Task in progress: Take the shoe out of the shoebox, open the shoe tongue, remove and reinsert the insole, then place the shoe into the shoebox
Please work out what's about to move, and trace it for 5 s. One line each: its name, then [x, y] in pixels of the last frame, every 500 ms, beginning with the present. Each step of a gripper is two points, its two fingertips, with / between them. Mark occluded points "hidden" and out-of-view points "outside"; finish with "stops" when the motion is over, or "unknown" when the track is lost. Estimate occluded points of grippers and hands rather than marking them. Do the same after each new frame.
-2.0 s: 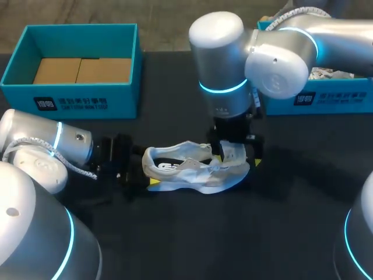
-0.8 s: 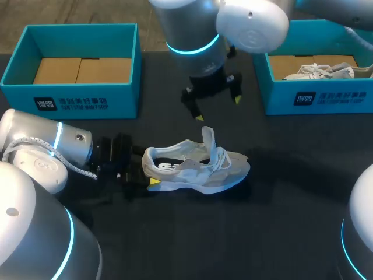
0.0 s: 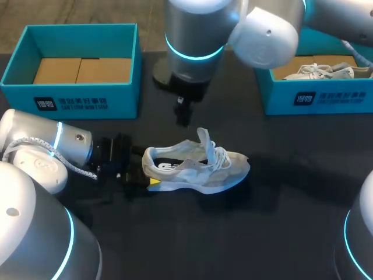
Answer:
robot's right gripper: [185, 124]/[196, 100] [185, 134]/[185, 130] [184, 144]/[184, 144] [184, 144]/[184, 144] [187, 147]/[187, 147] [184, 156]/[184, 156] [187, 161]/[187, 161] [190, 162]/[190, 161] [187, 163]/[186, 157] [185, 170]/[183, 160] [182, 173]/[181, 168]

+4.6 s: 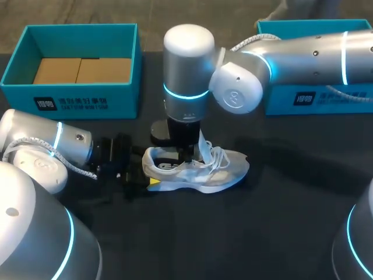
black insole with white logo: [195, 169] [196, 170] [197, 170] [199, 166] [196, 159] [191, 154] [188, 152] stops
robot's right gripper: [184, 171]/[182, 161] [182, 173]/[181, 171] [186, 176]/[186, 176] [193, 160]/[193, 160] [190, 147]/[190, 146] [181, 138]/[180, 138] [178, 141]/[174, 134] [186, 145]/[173, 128] [180, 141]/[172, 125] [179, 144]/[177, 132] [179, 144]/[178, 139]

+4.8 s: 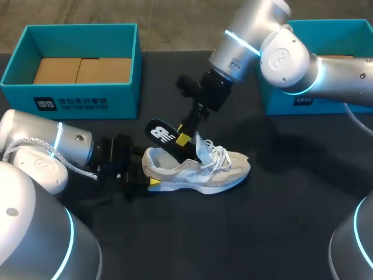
black insole with white logo: [188, 152] [186, 150] [185, 149] [183, 147] [179, 141] [178, 140] [174, 135] [168, 112] [167, 84] [173, 70] [185, 75]
robot's right gripper: [179, 144]/[179, 138] [176, 146]/[175, 141] [171, 146]/[170, 142] [167, 136]/[167, 135] [162, 125]/[161, 125] [161, 125]/[161, 125] [159, 119]/[159, 118] [152, 98]/[152, 98] [152, 63]/[152, 63] [158, 53]/[158, 53] [172, 57]/[172, 56]

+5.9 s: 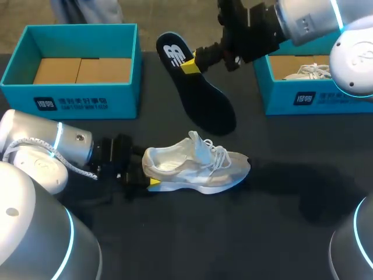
black insole with white logo: [198, 86] [199, 85] [198, 78] [207, 87] [215, 96] [219, 99] [223, 102] [226, 102] stops
robot's right gripper: [183, 69]/[183, 68] [185, 61]/[185, 61] [189, 51]/[189, 51] [198, 58]/[198, 58] [210, 66]/[211, 66] [218, 75]/[218, 75] [219, 74]/[220, 74] [220, 69]/[220, 69] stops

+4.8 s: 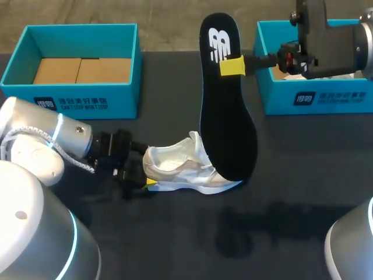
robot's left gripper: [156, 158]/[156, 182] [147, 153]/[145, 176] [145, 146]/[140, 168] [152, 148]/[147, 170] [154, 145]/[150, 169] [150, 144]/[148, 169] [150, 142]/[148, 168] [157, 121]/[156, 146] [176, 129]/[174, 152] [186, 137]/[185, 159] [190, 149]/[189, 162]

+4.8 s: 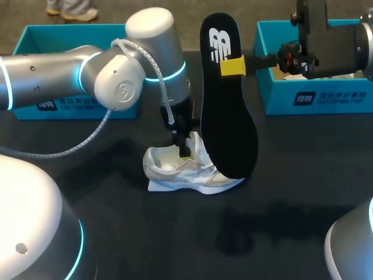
beige and white sneaker: [196, 168] [192, 163] [187, 158] [185, 152] [183, 146] [182, 143] [185, 144] [186, 145] [186, 151] [192, 160] [192, 163]
robot's left gripper: [189, 144]/[188, 159] [189, 155]/[189, 160] [182, 146]/[182, 147] [185, 139]/[184, 139] [185, 135]/[184, 135] [187, 136]/[186, 136] [191, 137]/[190, 137] [192, 139]/[191, 139] [193, 146]/[192, 146] [199, 155]/[199, 155] [207, 158]/[196, 155]

